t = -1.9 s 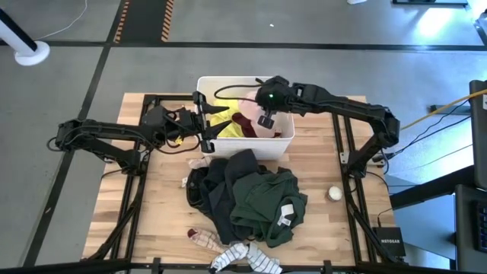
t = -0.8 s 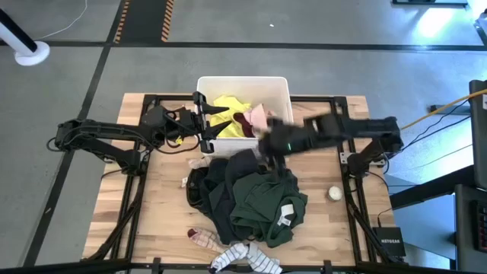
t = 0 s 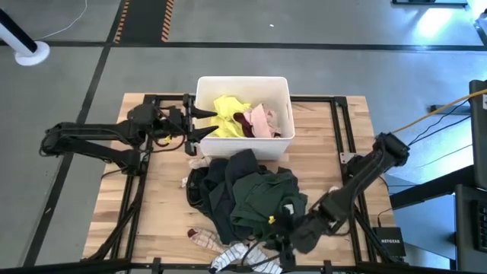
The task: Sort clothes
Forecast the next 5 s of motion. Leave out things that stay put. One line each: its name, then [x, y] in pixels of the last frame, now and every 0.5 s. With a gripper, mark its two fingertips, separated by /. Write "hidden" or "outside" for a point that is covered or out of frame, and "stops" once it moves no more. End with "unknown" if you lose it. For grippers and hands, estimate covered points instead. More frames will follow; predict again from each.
white striped sock: [263, 260] [263, 260] [263, 260] [261, 259] hidden hidden hidden hidden [250, 126] stops
robot's left gripper: [218, 114]/[219, 126] [211, 116]/[212, 128] [211, 117]/[212, 129] [211, 117]/[212, 129] [211, 117]/[212, 129] [211, 118]/[212, 130] [199, 114]/[200, 126] [192, 113]/[193, 126] stops
robot's right gripper: [263, 248]/[263, 238] [253, 269]/[254, 259] [260, 269]/[260, 259] [262, 254]/[262, 247] [267, 253]/[267, 252] [257, 237]/[257, 236] [248, 167]/[248, 167] [253, 104]/[254, 103] [248, 99]/[254, 94] [238, 151]/[244, 139] [241, 202]/[243, 187]

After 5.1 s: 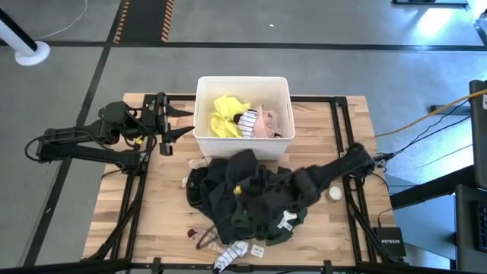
white striped sock: [231, 256] [231, 256] [230, 256] [229, 256] [228, 255] [228, 253] hidden hidden [237, 100] [236, 115] [233, 133]
robot's right gripper: [242, 209]/[243, 194] [243, 234]/[241, 220] [248, 253]/[244, 240] [243, 254]/[237, 243] [248, 249]/[243, 241] [250, 242]/[249, 241] [245, 224]/[245, 224] [246, 158]/[247, 157] [252, 107]/[253, 106] [246, 103]/[252, 99] [232, 149]/[237, 138]

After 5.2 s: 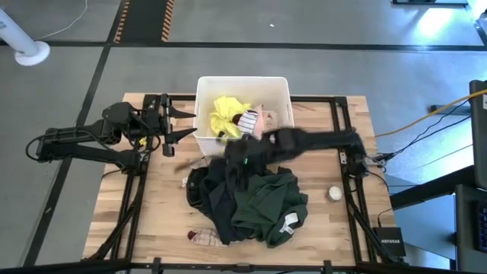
pink plaid sock: [207, 237] [207, 237] [207, 237] [207, 237] [207, 237] [199, 237] [189, 208] [204, 134] [218, 103] [221, 121] [223, 129]
robot's left gripper: [195, 116]/[196, 128] [195, 116]/[196, 128] [196, 118]/[197, 129] [198, 124]/[198, 135] [198, 122]/[198, 134] [194, 121]/[195, 132] [176, 116]/[176, 127] [177, 120]/[177, 131] [177, 120]/[177, 131] [175, 122]/[174, 132] [167, 118]/[166, 129]
robot's right gripper: [227, 174]/[231, 161] [219, 232]/[217, 218] [207, 249]/[207, 235] [213, 244]/[214, 231] [218, 242]/[218, 233] [210, 241]/[210, 241] [203, 215]/[203, 215] [214, 143]/[214, 142] [227, 115]/[228, 113] [220, 119]/[228, 111] [192, 164]/[196, 150]

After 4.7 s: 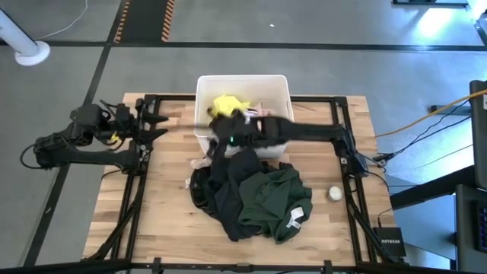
pink plaid sock: [204, 164] [204, 164] [204, 164] [204, 164] [203, 164] [202, 163] [200, 163] [206, 136] [223, 105] [231, 122] [231, 124]
robot's right gripper: [207, 139]/[214, 128] [189, 173]/[192, 160] [192, 170]/[195, 158] [198, 171]/[200, 160] [202, 169]/[205, 159] [203, 163]/[203, 162] [198, 164]/[199, 163] [206, 137]/[206, 137] [232, 100]/[233, 100] [245, 110]/[245, 109] [242, 112]/[249, 108]

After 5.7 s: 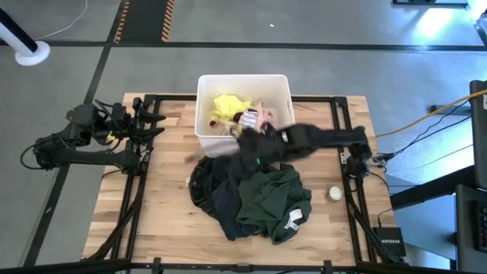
dark green shirt: [275, 203] [275, 203] [275, 203] [275, 203] [276, 203] [277, 205] [279, 207] [277, 209] [270, 210] [260, 202] [252, 173]
robot's right gripper: [237, 154]/[243, 144] [251, 203]/[257, 192] [246, 223]/[251, 211] [251, 224]/[252, 212] [262, 205]/[263, 194] [260, 193]/[262, 183] [262, 197]/[265, 189] [258, 198]/[259, 198] [246, 188]/[246, 187] [242, 156]/[243, 156] [237, 116]/[238, 115]

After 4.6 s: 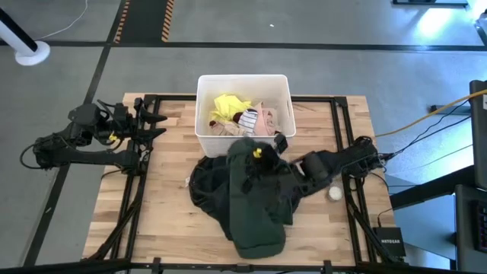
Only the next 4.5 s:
dark green shirt: [258, 199] [250, 167] [243, 113] [254, 68] [249, 73] [240, 91] [234, 101] [237, 106] [235, 108] [236, 111]
robot's right gripper: [241, 149]/[242, 148] [237, 105]/[238, 104] [252, 48]/[253, 47] [275, 1]/[276, 1] [248, 54]/[249, 53] [225, 86]/[226, 85] [234, 77]/[235, 75] [239, 92]/[245, 88] [240, 103]/[250, 94] [238, 168]/[244, 155]

